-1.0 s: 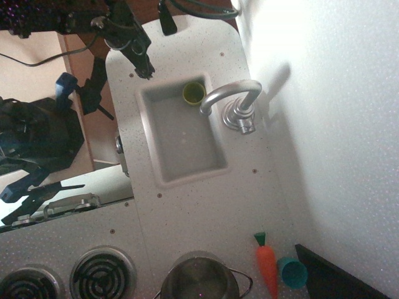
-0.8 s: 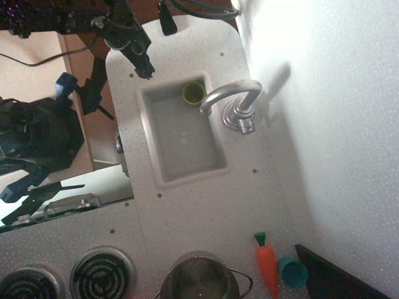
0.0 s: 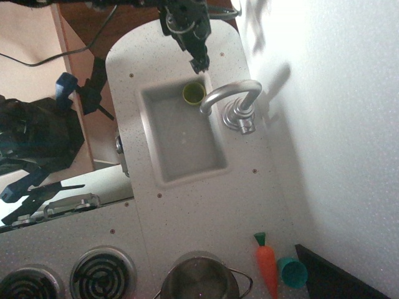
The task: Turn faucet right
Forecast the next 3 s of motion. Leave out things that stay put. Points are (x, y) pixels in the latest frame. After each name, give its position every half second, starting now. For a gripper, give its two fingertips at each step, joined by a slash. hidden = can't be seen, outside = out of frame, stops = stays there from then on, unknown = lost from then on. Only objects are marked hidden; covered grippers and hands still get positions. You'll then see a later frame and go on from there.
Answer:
silver curved faucet: (232, 97) (233, 99) (236, 104) (238, 109) (239, 110) (239, 110) hidden
black robot gripper: (198, 73)/(204, 72) (203, 97)/(209, 94) (206, 118)/(212, 116) (208, 130)/(214, 127) (208, 132)/(214, 130) (219, 134)/(224, 133) (267, 153)/(273, 151)

